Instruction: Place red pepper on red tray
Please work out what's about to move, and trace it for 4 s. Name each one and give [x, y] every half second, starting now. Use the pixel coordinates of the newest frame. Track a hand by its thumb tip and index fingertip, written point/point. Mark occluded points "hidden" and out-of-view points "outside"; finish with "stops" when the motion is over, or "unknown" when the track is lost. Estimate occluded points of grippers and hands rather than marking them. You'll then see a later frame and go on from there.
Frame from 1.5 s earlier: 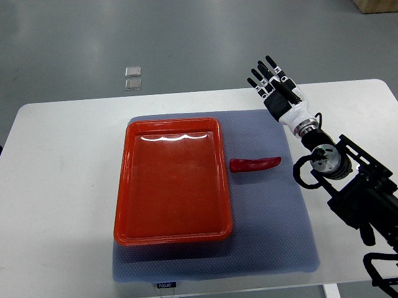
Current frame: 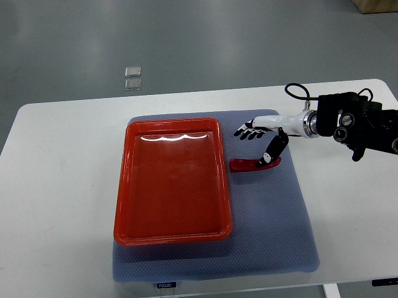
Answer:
red pepper: [254, 165] [254, 165] [255, 166] [262, 145] [207, 131] [166, 164] [174, 170] [178, 171] [180, 171]
black and white robot hand: [258, 165]/[235, 135] [256, 173]/[236, 148] [254, 176]/[239, 159] [259, 154]/[249, 138] [208, 140]/[195, 123] [167, 172]/[154, 156] [174, 178]/[162, 162] [169, 173]/[153, 151] [164, 143]/[149, 113]

